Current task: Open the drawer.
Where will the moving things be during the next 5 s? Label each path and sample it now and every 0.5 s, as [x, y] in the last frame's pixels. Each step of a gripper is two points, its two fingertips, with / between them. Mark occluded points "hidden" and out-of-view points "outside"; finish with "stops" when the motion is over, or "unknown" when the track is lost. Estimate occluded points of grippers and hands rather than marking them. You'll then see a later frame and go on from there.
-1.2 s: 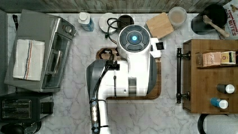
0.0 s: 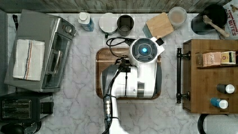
wooden drawer with black handle: [208, 76] [208, 76] [208, 76] [208, 76] [208, 76] [208, 76] [208, 76] [208, 76] [208, 76] [206, 76] [195, 76]
gripper: [148, 63]/[131, 60] [164, 62]/[146, 60] [181, 63]/[162, 62] [188, 68]/[170, 66] [191, 71]/[174, 69] [186, 75]/[170, 73] [185, 74]/[169, 72] [183, 74]/[167, 72] [182, 74]/[167, 72] [180, 74]/[165, 72] [169, 73]/[154, 70]

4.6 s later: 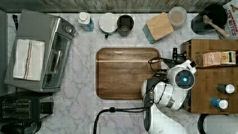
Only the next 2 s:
wooden drawer with black handle: [205, 76] [192, 76] [176, 76] [174, 76] [173, 76]
bag of chips: hidden [190, 66] [176, 66] [173, 66] [172, 67]
cream-colored snack bar: hidden [192, 86] [177, 86] [176, 86] [174, 86]
gripper: [178, 74]/[163, 71] [166, 73]/[151, 70] [147, 72]/[133, 69] [145, 73]/[130, 70] [145, 74]/[130, 70]

